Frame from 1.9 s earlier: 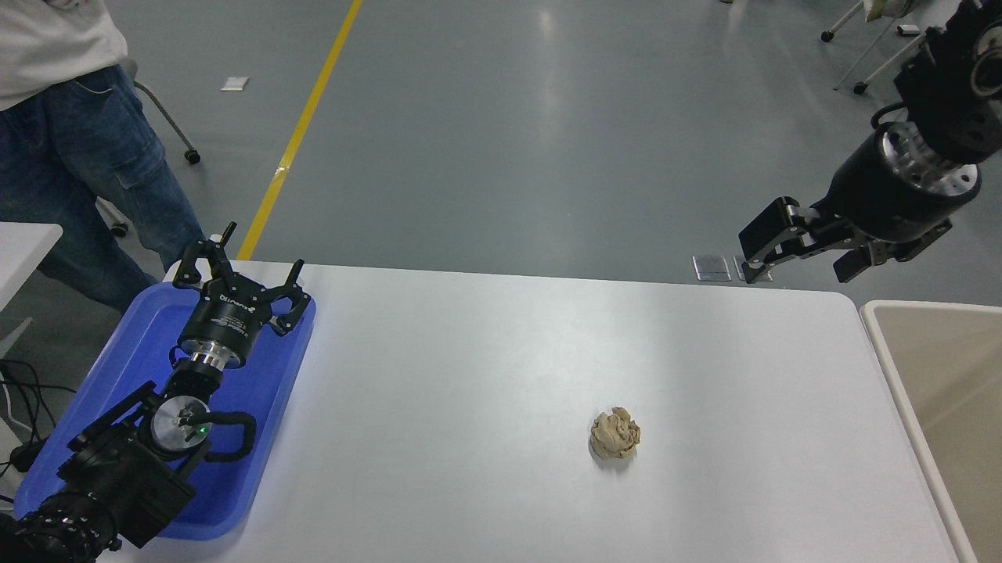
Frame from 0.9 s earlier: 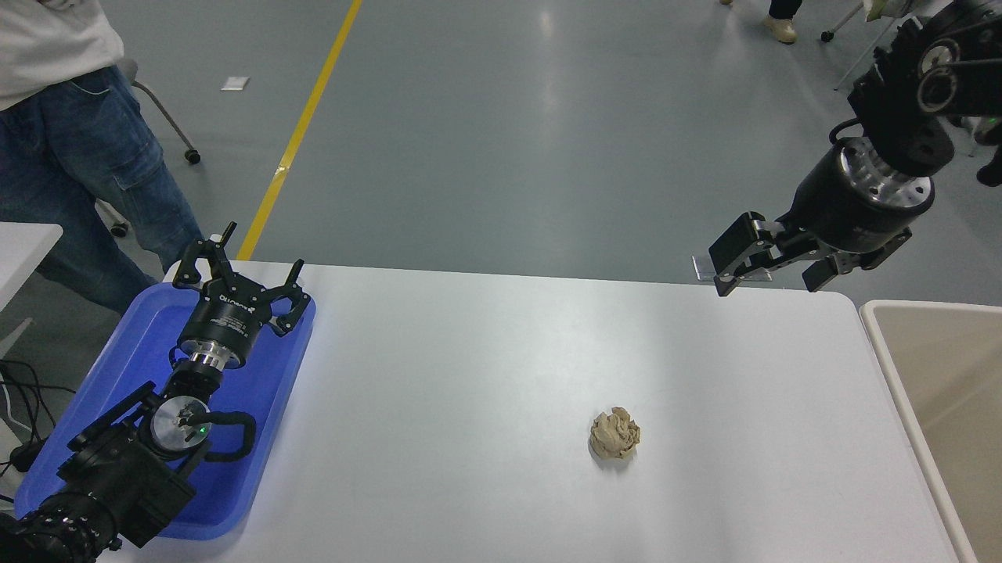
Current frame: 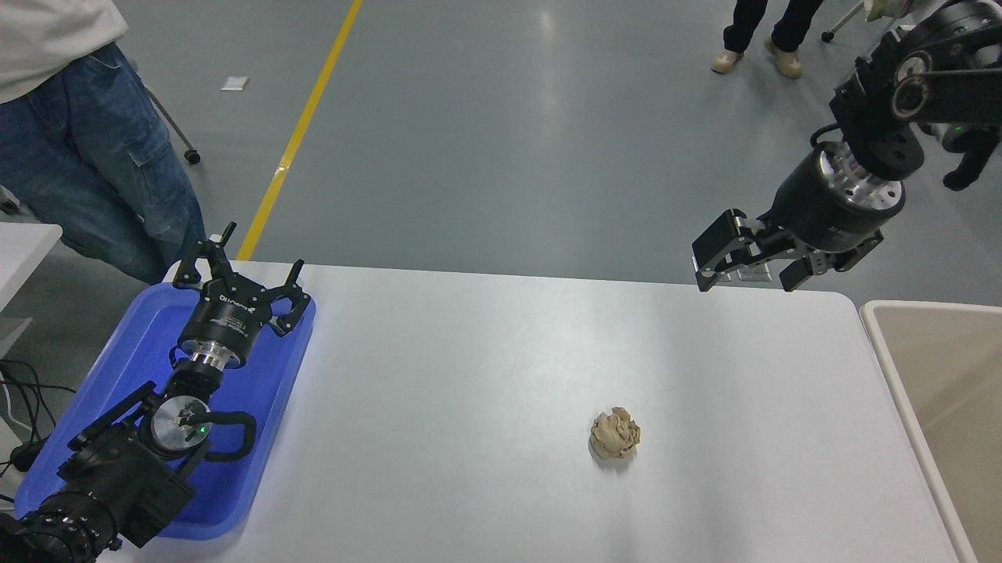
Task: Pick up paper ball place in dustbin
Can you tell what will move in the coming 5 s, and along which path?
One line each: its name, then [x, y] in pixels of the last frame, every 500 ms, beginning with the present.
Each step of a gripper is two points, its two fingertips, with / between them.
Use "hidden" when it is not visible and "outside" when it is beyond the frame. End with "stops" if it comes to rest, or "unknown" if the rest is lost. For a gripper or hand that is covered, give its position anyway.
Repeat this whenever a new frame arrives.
crumpled brown paper ball: [615, 433] [615, 433] [615, 433] [615, 433] [615, 433] [615, 433] [615, 434] [618, 437] [623, 428] [663, 368] [708, 272]
robot's right gripper: [705, 279]/[783, 280] [691, 316]/[763, 321] [621, 371]/[682, 377] [602, 397]/[660, 409] [611, 414]/[667, 429] [606, 420]/[662, 437] [600, 417]/[655, 435] [612, 427]/[637, 433] [625, 418]/[625, 418] [666, 358]/[666, 358] [715, 253]/[715, 253]

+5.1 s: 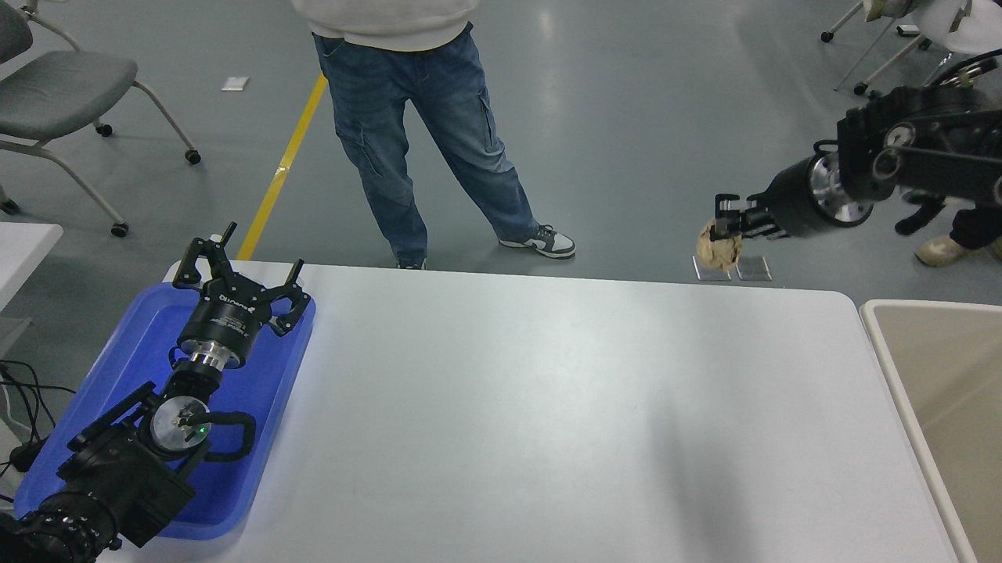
crumpled brown paper ball: [719, 247] [783, 185] [882, 184] [999, 236] hidden hidden hidden hidden hidden hidden hidden
robot's right gripper: [724, 231]/[724, 231] [772, 161]/[772, 161] [887, 161]/[887, 161] outside outside outside outside outside outside outside/[972, 197] [1000, 55]/[929, 118]

